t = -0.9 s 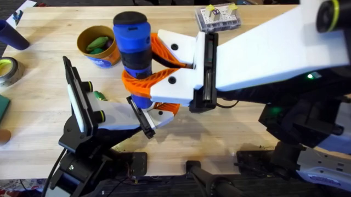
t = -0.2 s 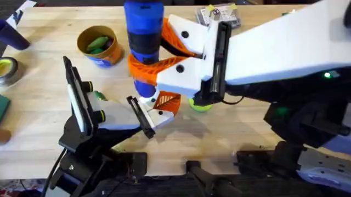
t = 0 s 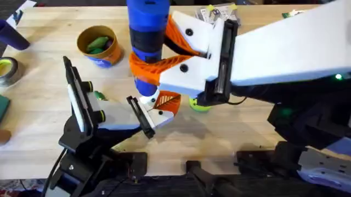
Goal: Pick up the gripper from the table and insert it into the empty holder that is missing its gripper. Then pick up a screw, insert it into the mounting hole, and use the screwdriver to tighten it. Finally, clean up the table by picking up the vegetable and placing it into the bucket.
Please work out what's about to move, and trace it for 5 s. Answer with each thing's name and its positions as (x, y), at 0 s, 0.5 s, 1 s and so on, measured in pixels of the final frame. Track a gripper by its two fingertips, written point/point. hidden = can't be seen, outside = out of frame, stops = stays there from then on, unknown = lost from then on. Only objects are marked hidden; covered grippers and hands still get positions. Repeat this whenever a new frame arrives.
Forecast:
blue and black electric screwdriver: (147, 43) (146, 48) (146, 51) (147, 54) (147, 56) (148, 58) (161, 43) (178, 45) (196, 71) hidden hidden
robot's left gripper: (181, 97)/(181, 97) (181, 97)/(181, 97) (181, 97)/(181, 97) (181, 97)/(181, 97) (181, 97)/(181, 97) (181, 97)/(181, 97) (181, 97)/(181, 97) (181, 97)/(181, 97) (181, 97)/(181, 97) (176, 91)/(176, 91) (177, 92)/(177, 92)
robot's right gripper: (131, 45)/(132, 41) (132, 50)/(133, 47) (132, 53)/(133, 50) (133, 55)/(134, 52) (135, 59)/(136, 56) (135, 59)/(136, 56) (144, 40)/(145, 34) (167, 34)/(169, 31) (205, 74)/(205, 73) (210, 83)/(210, 82) (215, 77)/(215, 76)

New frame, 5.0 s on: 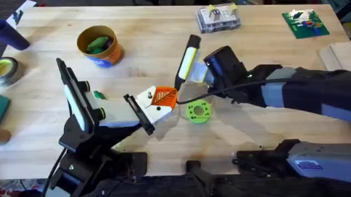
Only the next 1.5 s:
robot's right gripper: (215, 77)/(215, 76) (224, 69)/(225, 68) (210, 78)/(212, 72) (207, 79)/(219, 57)

